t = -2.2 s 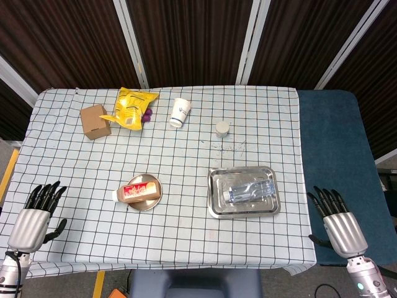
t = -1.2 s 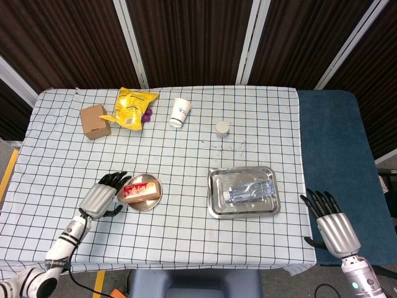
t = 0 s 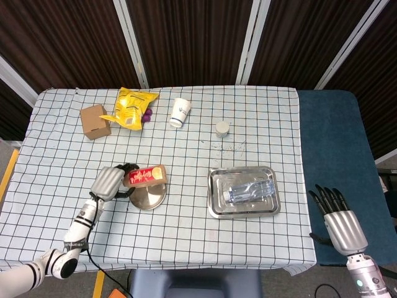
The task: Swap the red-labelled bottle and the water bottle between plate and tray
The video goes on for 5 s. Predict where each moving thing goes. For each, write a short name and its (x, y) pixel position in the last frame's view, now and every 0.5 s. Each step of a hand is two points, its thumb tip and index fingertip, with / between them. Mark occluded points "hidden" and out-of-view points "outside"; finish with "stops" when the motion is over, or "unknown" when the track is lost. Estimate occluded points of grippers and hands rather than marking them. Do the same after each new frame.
red-labelled bottle: (144, 177) (152, 151) (168, 156) (172, 159) stops
clear water bottle: (249, 192) (249, 192) (249, 192) (249, 192) (249, 192) (248, 193) (220, 204) (191, 221) (180, 219) (176, 208) (176, 208)
left robot hand: (133, 189)/(138, 167) (143, 162)/(147, 142) (156, 166)/(162, 144) (138, 178)/(145, 149) (85, 202)/(86, 171) (76, 201)/(75, 169) stops
right robot hand: (310, 234)/(310, 191) (310, 231)/(310, 188) (303, 231)/(300, 189) (280, 224)/(273, 185) (247, 205)/(237, 175) (244, 203)/(235, 179) (217, 215)/(207, 190) (186, 232)/(175, 207) (180, 223)/(168, 193) (187, 198)/(175, 160) (186, 174)/(182, 138)

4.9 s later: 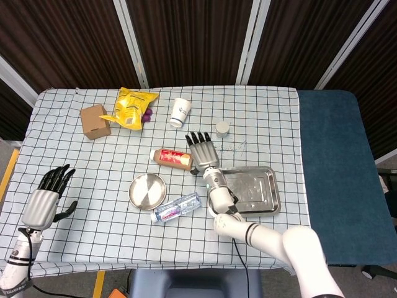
red-labelled bottle: (172, 159) (172, 161) (171, 161) (189, 152) (252, 174) (258, 186) (251, 193) stops
clear water bottle: (176, 208) (176, 208) (176, 208) (176, 208) (176, 208) (176, 208) (176, 208) (176, 208) (176, 208) (174, 207) (162, 195)
left robot hand: (76, 202)/(75, 169) (72, 200)/(70, 168) (70, 200)/(68, 167) (76, 203)/(75, 171) (90, 209)/(93, 178) (104, 212)/(111, 182) (121, 218)/(132, 189) (153, 222)/(167, 194) (176, 222)/(189, 194) (178, 216)/(187, 193) (165, 203)/(176, 181)
right robot hand: (191, 172)/(186, 135) (179, 176)/(176, 145) (175, 173)/(175, 147) (193, 165)/(194, 139) (258, 188)/(257, 163) (266, 198)/(263, 168) (262, 203)/(255, 165) (308, 203)/(316, 159) (317, 205)/(327, 161) (316, 205)/(326, 161) (313, 207)/(322, 163)

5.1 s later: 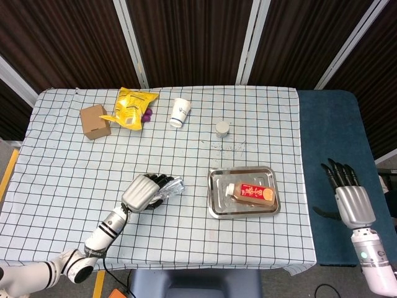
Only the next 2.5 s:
clear water bottle: (159, 192) (145, 190) (144, 192) (144, 195) (144, 198) (144, 199)
left robot hand: (163, 201)/(173, 178) (149, 198)/(161, 175) (148, 200)/(162, 174) (148, 204)/(163, 178) stops
right robot hand: (313, 208)/(321, 164) (308, 211)/(315, 167) (307, 211)/(314, 167) stops

